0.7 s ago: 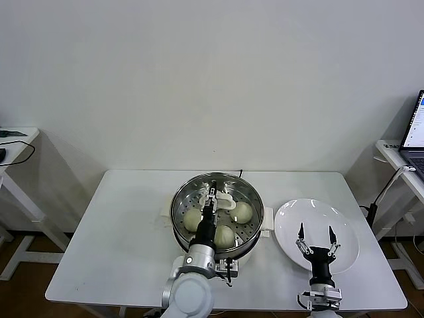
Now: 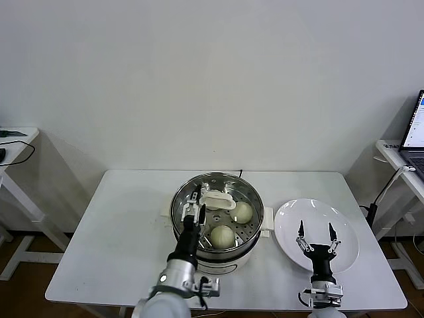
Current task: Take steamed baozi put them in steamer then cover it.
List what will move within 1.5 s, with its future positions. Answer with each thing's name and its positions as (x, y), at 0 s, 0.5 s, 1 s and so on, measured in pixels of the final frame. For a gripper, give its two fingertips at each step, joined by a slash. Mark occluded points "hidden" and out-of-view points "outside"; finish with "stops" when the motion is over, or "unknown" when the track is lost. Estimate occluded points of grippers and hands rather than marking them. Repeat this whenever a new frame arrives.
robot's left gripper: (201, 186)/(205, 205) (158, 185)/(178, 204) (112, 197)/(142, 209) (98, 208)/(128, 216)

